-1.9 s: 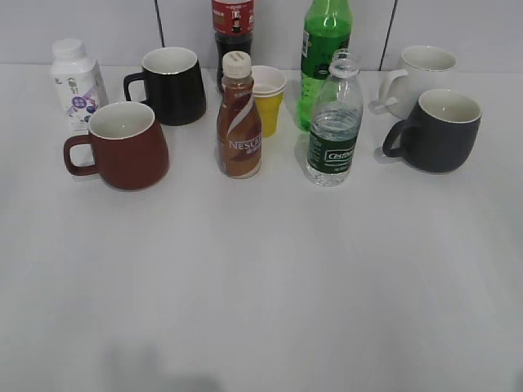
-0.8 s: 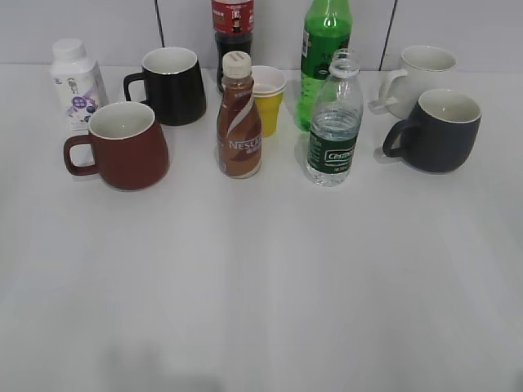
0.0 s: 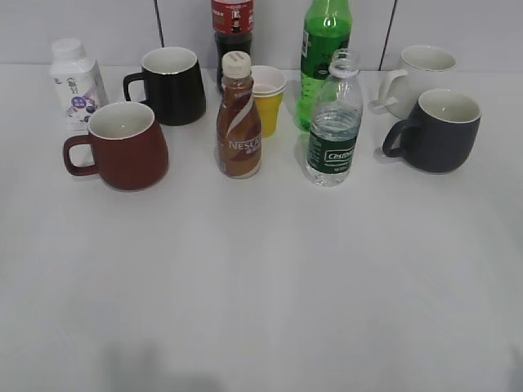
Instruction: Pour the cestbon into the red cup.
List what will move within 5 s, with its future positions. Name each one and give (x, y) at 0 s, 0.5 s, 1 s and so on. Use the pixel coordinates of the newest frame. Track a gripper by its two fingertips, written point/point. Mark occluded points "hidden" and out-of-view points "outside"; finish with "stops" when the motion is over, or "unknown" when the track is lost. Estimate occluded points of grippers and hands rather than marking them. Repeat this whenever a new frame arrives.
robot's left gripper: outside outside outside (14, 178)/(35, 178) (34, 177)/(60, 178) (53, 166)/(80, 167) (53, 148)/(76, 148) (61, 142)/(82, 144) (58, 139)/(76, 142) (65, 136)/(81, 140) (77, 132)/(93, 137)
robot's right gripper: outside outside outside (467, 105)/(516, 94) (455, 104)/(503, 92) stops

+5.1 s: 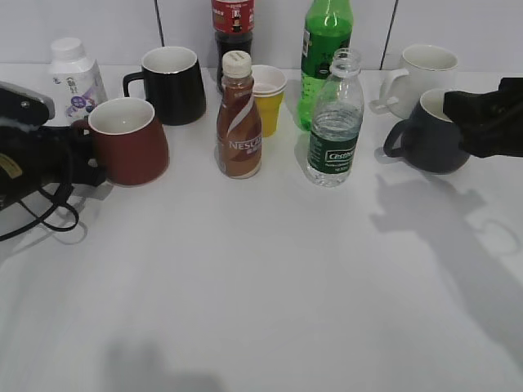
red mug: (124, 141) (133, 137) (122, 128) (104, 120) (136, 133) (145, 142) (161, 164) (193, 177) (218, 171) (240, 192) (252, 202)
clear Cestbon water bottle: (335, 122) (335, 122) (335, 122) (335, 122) (336, 122) (338, 119) (346, 109) (326, 102) (305, 102) (301, 101) (301, 108)
robot's left gripper: (83, 134)/(99, 139) (101, 122)/(104, 123) (89, 110)/(92, 111) (59, 97)/(63, 98) (101, 106)/(104, 107) (102, 108)/(106, 109) (127, 126)/(130, 128) (175, 146)/(178, 148) (198, 127)/(201, 129) (218, 143)/(220, 146) (231, 151)/(233, 154)
robot's right gripper: (453, 103)/(500, 92) (453, 103)/(500, 92) (434, 109)/(474, 96) (348, 157)/(387, 139) (321, 161)/(355, 146) (304, 147)/(335, 129) (313, 141)/(338, 127) (301, 126)/(322, 94) (280, 135)/(289, 91) (289, 120)/(294, 75) (293, 118)/(292, 72)

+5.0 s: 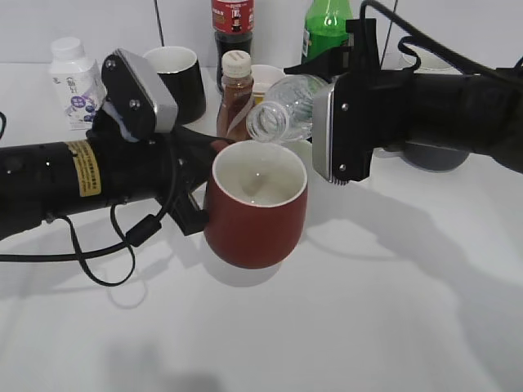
red mug: (253, 202) (252, 205) (251, 208) (251, 212) (252, 221) (252, 225) (252, 226) (252, 227) (252, 227) (254, 215) (247, 176)
clear Cestbon water bottle: (301, 108) (301, 109) (301, 110) (302, 110) (302, 107) (302, 104) (303, 97) (304, 94) (305, 94) (308, 104) (316, 70)
robot's left gripper: (231, 150)/(233, 153) (231, 153)/(234, 156) (231, 153)/(234, 156) (230, 159)/(232, 161) (233, 170)/(235, 173) (233, 170)/(235, 173) (233, 172)/(235, 175) (234, 171)/(236, 174) (234, 172)/(236, 175) (236, 163)/(237, 166) (221, 133)/(224, 135)
robot's right gripper: (292, 118)/(292, 73) (297, 108)/(294, 63) (302, 107)/(296, 64) (301, 104)/(293, 62) (304, 100)/(294, 60) (299, 91)/(289, 50) (303, 82)/(294, 41) (303, 81)/(294, 40) (304, 78)/(294, 37) (309, 108)/(308, 64) (290, 94)/(305, 48)

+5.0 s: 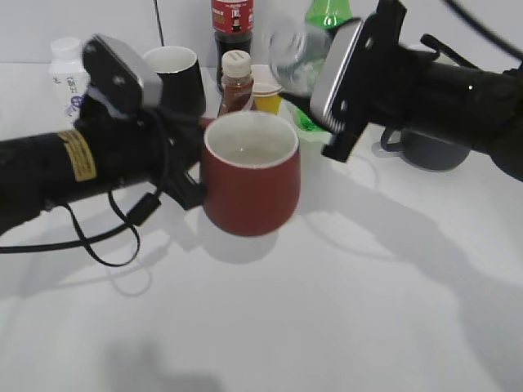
red mug: (246, 172) (173, 146) (124, 122) (141, 126) (147, 131) (149, 133) (150, 134) (142, 136) (134, 138) stops
clear Cestbon water bottle: (316, 67) (342, 25) (347, 51) (345, 60) (343, 65) (343, 65) (333, 86) (335, 95) (337, 105) stops
robot's left gripper: (219, 129)/(222, 131) (140, 111)/(143, 113) (82, 104)/(86, 105) (100, 117)/(103, 118) (108, 118)/(111, 119) (104, 118)/(117, 121) (89, 122)/(107, 126) (77, 127)/(96, 131) (76, 125)/(94, 129) (75, 130)/(93, 135) (46, 113)/(67, 116)
robot's right gripper: (288, 90)/(305, 45) (302, 30)/(338, 8) (314, 79)/(348, 65) (314, 96)/(346, 81) (314, 96)/(346, 80) (314, 97)/(346, 81) (308, 112)/(339, 100) (311, 126)/(341, 116) (311, 127)/(341, 116) (311, 127)/(341, 116) (306, 140)/(345, 128)

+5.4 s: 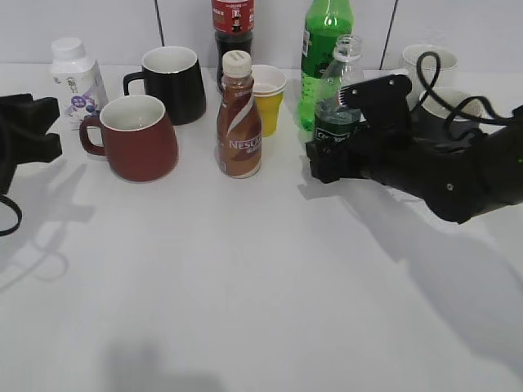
robot's left gripper: (30, 105)/(51, 107) (24, 125)/(45, 125) outside outside outside outside outside outside outside outside outside
robot's right gripper: (313, 149)/(353, 137) (332, 172)/(374, 161) (397, 233)/(440, 219) (511, 300)/outside outside outside outside outside outside outside outside

